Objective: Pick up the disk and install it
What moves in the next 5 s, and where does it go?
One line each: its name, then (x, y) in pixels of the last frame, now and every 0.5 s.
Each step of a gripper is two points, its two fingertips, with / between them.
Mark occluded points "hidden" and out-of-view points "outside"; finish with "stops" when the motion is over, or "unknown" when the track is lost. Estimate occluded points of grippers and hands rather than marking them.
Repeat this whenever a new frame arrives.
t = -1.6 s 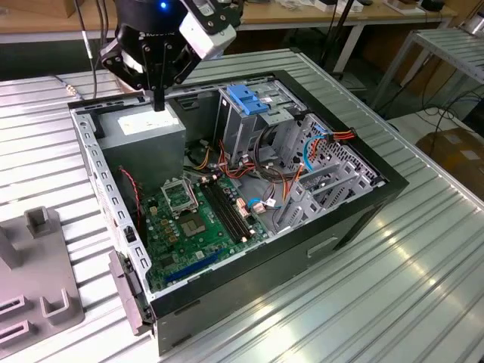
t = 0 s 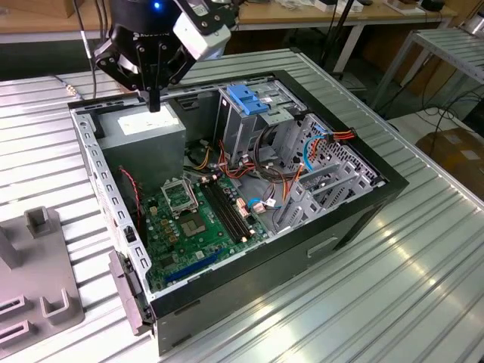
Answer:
gripper: (155, 110)/(155, 110) (154, 111)/(153, 111) (153, 111)/(152, 111) (151, 111)/(151, 111) (150, 111)/(150, 111) (148, 112)/(148, 112) (147, 112)/(147, 112) (145, 112)/(145, 112) (144, 113)/(143, 113) (142, 113)/(141, 113) (139, 114)/(138, 114)

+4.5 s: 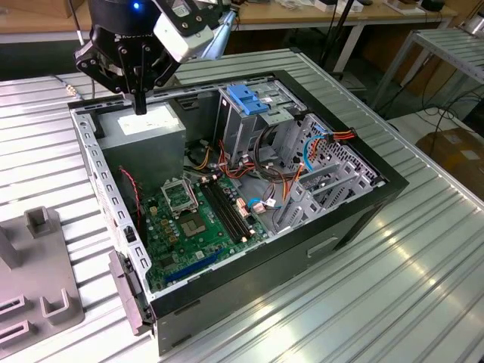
gripper: (142, 113)/(141, 113) (139, 114)/(138, 114) (134, 115)/(134, 115) (131, 116)/(130, 116) (127, 116)/(127, 116) (123, 117)/(123, 117) (119, 118)/(119, 118) (115, 119)/(115, 119) (110, 120)/(110, 120) (97, 122)/(97, 122) (83, 124)/(82, 124)

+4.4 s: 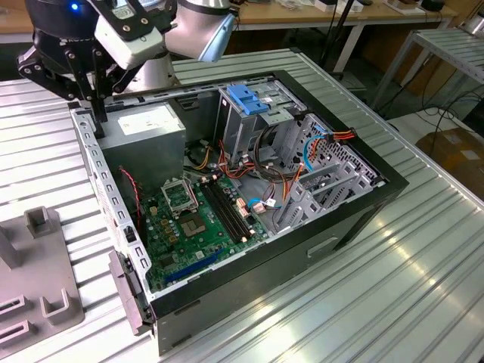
gripper: (101, 122)/(100, 122) (85, 124)/(85, 124) (70, 126)/(70, 126) (44, 128)/(44, 128) (24, 132)/(23, 132) (6, 135)/(6, 135) outside outside outside outside outside

